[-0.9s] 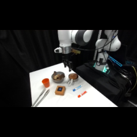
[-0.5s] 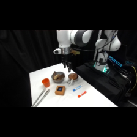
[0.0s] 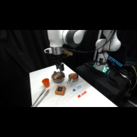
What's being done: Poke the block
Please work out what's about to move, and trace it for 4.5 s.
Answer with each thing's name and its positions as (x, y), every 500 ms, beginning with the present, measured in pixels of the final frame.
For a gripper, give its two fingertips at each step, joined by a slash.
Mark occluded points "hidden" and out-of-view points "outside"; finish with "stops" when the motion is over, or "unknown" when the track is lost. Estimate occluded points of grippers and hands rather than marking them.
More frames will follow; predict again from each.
gripper: (58, 69)/(61, 73) (53, 74)/(55, 77) (54, 78)/(54, 78) (59, 81)/(59, 81) (61, 85)/(61, 85) (61, 88)/(61, 88) (60, 89)/(60, 89) (60, 88)/(60, 88) (58, 81)/(59, 81) (57, 75)/(59, 78)

